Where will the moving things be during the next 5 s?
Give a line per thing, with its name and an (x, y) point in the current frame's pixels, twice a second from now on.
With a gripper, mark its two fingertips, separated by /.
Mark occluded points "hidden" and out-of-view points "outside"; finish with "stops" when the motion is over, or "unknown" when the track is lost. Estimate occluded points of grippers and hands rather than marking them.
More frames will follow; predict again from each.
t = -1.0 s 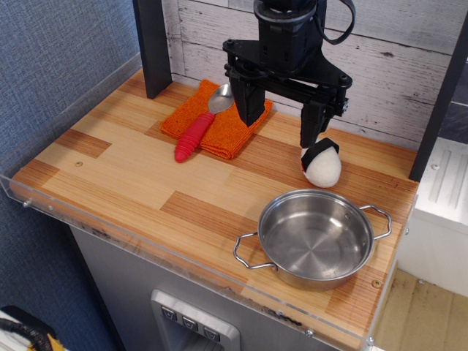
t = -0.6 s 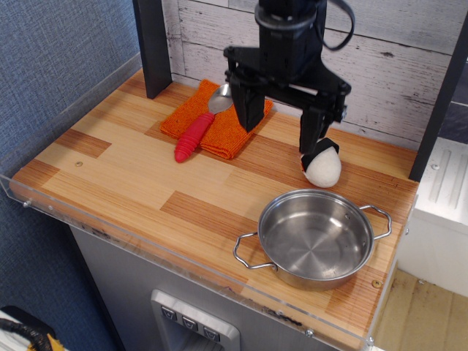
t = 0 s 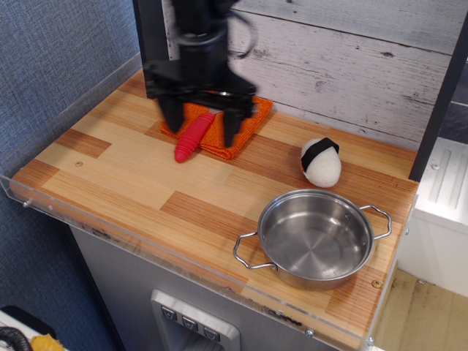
spoon with red handle: (204, 122) (204, 122) (204, 122) (204, 122) (205, 123) (196, 119) (186, 98) (189, 116) (186, 127) (193, 116) (195, 117)
orange cloth: (216, 119) (216, 119) (216, 119) (217, 119) (218, 118) (209, 122) (197, 115) (203, 123) (202, 123) (209, 112) (211, 112)
black robot gripper: (175, 132)/(229, 146) (154, 153)/(206, 163) (155, 167)/(205, 175) (167, 153)/(208, 162) (178, 149)/(203, 154) (166, 144)/(195, 151) (156, 128)/(184, 134) (161, 143)/(188, 149) (159, 152)/(185, 156) (165, 140)/(189, 144) (167, 139)/(197, 143)

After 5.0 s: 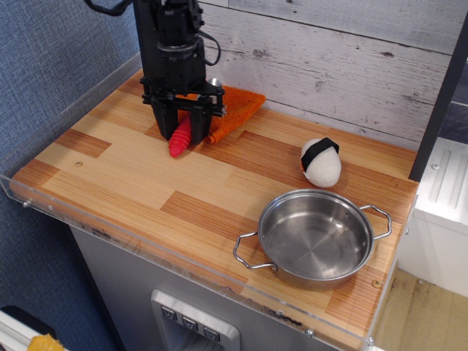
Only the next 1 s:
black robot gripper: (167, 139)/(197, 143) (164, 131)/(207, 140) (156, 89)/(214, 101)

